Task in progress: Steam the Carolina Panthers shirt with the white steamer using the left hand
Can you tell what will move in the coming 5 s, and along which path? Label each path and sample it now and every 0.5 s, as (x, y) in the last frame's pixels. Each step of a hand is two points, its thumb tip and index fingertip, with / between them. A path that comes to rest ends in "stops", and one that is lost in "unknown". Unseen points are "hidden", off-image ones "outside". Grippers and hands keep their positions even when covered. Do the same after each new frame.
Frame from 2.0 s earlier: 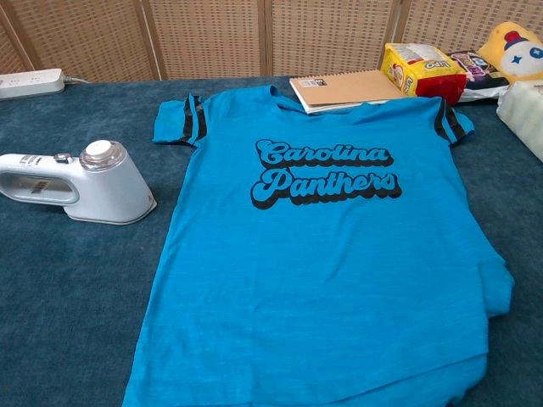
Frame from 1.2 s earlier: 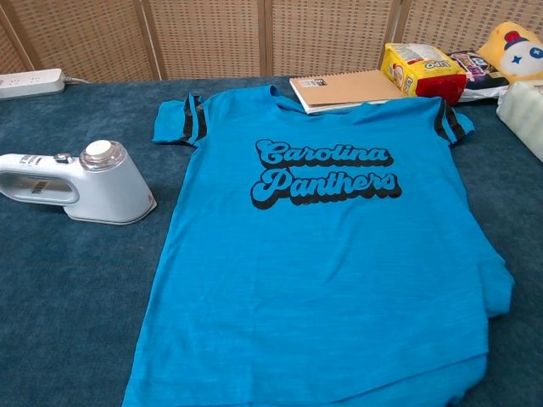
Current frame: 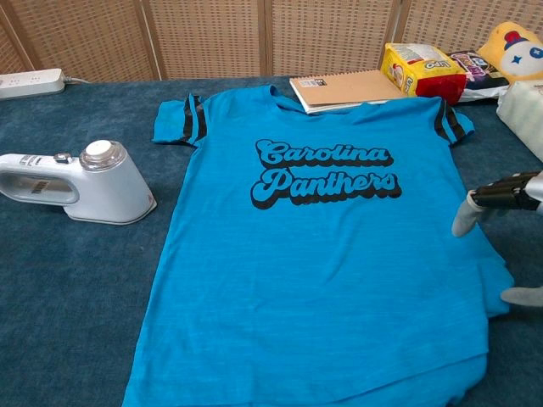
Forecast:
left robot hand: outside outside outside outside outside outside outside outside outside (19, 180)/(37, 117) (47, 182)/(69, 122)
right robot hand: (501, 295)/(457, 234) (524, 289)/(478, 231) (510, 303)/(461, 247) (471, 304)/(424, 259) (456, 297)/(451, 283) (481, 280)/(480, 272) (492, 277)/(494, 269) (495, 277)/(497, 270) (493, 277)/(496, 269) (494, 275)/(497, 266) (497, 272)/(500, 264)

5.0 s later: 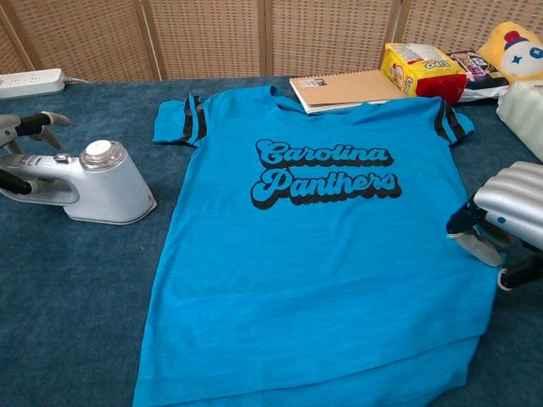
white handheld steamer: (83, 183) (87, 180) (87, 170) (91, 157) (122, 152) (174, 162) (224, 180) (260, 196) (243, 194) (204, 181) (241, 185)
left robot hand: (47, 182)/(69, 122) (50, 179)/(60, 150) (51, 166)/(57, 143) (54, 148)/(60, 124) (86, 138)/(91, 114) (139, 148)/(144, 125) (190, 167)/(196, 144) (223, 183)/(231, 161) (206, 181)/(215, 159) (168, 169)/(175, 148) (208, 171)/(215, 150)
right robot hand: (497, 272)/(500, 264) (501, 269)/(504, 260) (503, 267)/(506, 258) (504, 266)/(508, 256) (505, 264)/(512, 253) (505, 261)/(521, 249) (504, 258)/(526, 245) (507, 255)/(533, 242) (502, 256)/(529, 243) (493, 259)/(518, 246) (504, 256)/(532, 243)

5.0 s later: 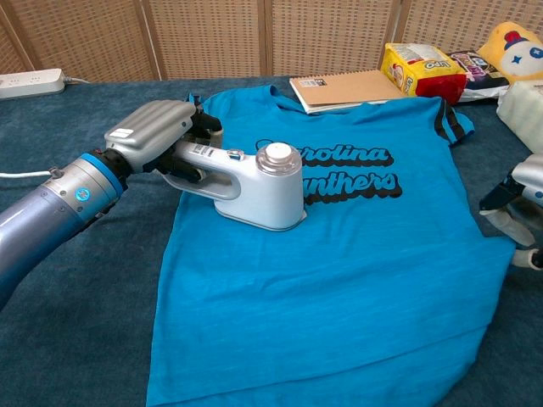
white handheld steamer: (241, 185) (255, 181) (244, 175) (250, 190) (251, 220) (248, 220) (241, 199) (232, 187) (273, 209) (276, 213) (229, 175)
left robot hand: (208, 171)/(215, 150) (222, 167)/(229, 146) (213, 165)/(219, 143) (215, 177)/(224, 154) (212, 204)/(224, 180) (211, 203)/(222, 179) (206, 182)/(215, 160) (200, 174)/(206, 152) (239, 196)/(249, 173) (237, 197)/(243, 171) (188, 156)/(193, 128)

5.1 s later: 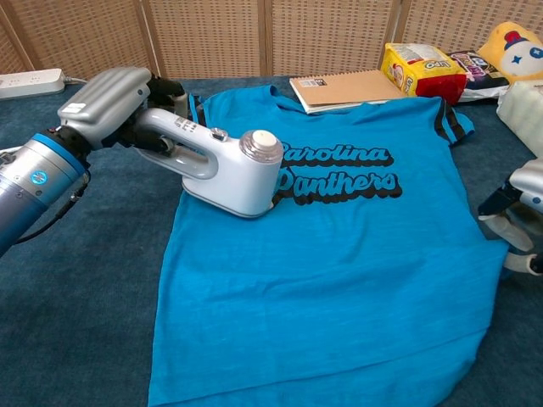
white handheld steamer: (217, 165) (185, 143) (135, 127) (111, 124) (102, 137) (100, 150) stops
left robot hand: (176, 146)/(182, 117) (145, 126)/(146, 96) (96, 115)/(95, 84) (74, 111)/(71, 83) (71, 128)/(65, 98) (65, 153)/(59, 124) (66, 157)/(73, 106) (65, 158)/(66, 88) (69, 163)/(69, 81) (69, 165)/(73, 82) (64, 163)/(66, 73)
right robot hand: (497, 259)/(530, 248) (490, 260)/(523, 249) (485, 260)/(517, 250) (488, 260)/(521, 249) (490, 260)/(523, 249) (491, 259)/(524, 248) (493, 257)/(525, 247) (492, 256)/(524, 246) (490, 255)/(522, 245) (488, 256)/(521, 246) (495, 260)/(508, 246)

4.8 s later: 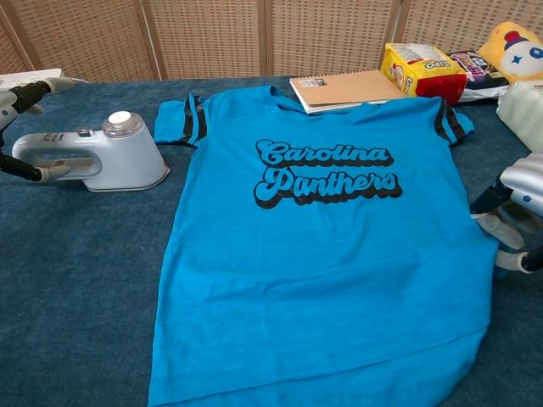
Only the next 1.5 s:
left robot hand: (70, 169)/(75, 83) (53, 155)/(53, 57) (23, 148)/(22, 42) outside
right robot hand: (489, 257)/(522, 247) (505, 265)/(487, 244) (529, 264)/(474, 212) outside

